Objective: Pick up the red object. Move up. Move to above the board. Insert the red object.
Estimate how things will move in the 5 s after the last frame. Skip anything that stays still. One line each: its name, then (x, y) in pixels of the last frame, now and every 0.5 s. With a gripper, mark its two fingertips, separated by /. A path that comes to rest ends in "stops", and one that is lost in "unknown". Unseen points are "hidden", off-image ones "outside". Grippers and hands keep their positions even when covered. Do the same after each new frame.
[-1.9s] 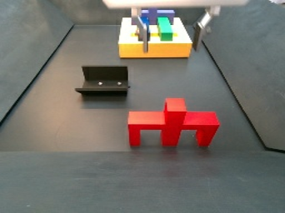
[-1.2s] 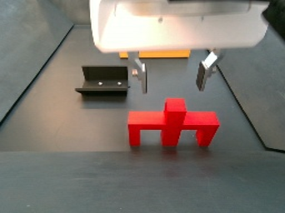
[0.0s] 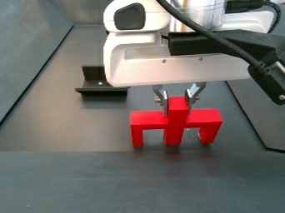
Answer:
red three-legged block: (176, 121) (177, 119) (177, 119) (175, 119) (183, 89) (196, 32) (184, 2) hidden hidden hidden hidden
gripper: (160, 112)/(189, 110) (164, 107)/(185, 106) (166, 110)/(187, 109) (163, 109)/(184, 109) (165, 88)/(190, 88) outside outside outside outside outside outside

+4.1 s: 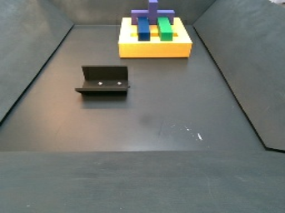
red three-legged block: hidden hidden hidden (154, 1) (155, 6) (155, 8) (155, 9) stops

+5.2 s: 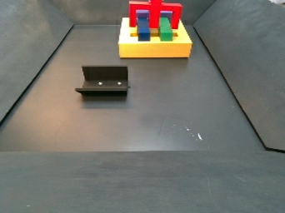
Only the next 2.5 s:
red three-legged block: (155, 11) (156, 13) (157, 16) (156, 20) stops
gripper: outside outside/(162, 0) (151, 5)/(163, 5) (150, 8)/(162, 9) (148, 10)/(159, 10) (150, 14)/(162, 14)

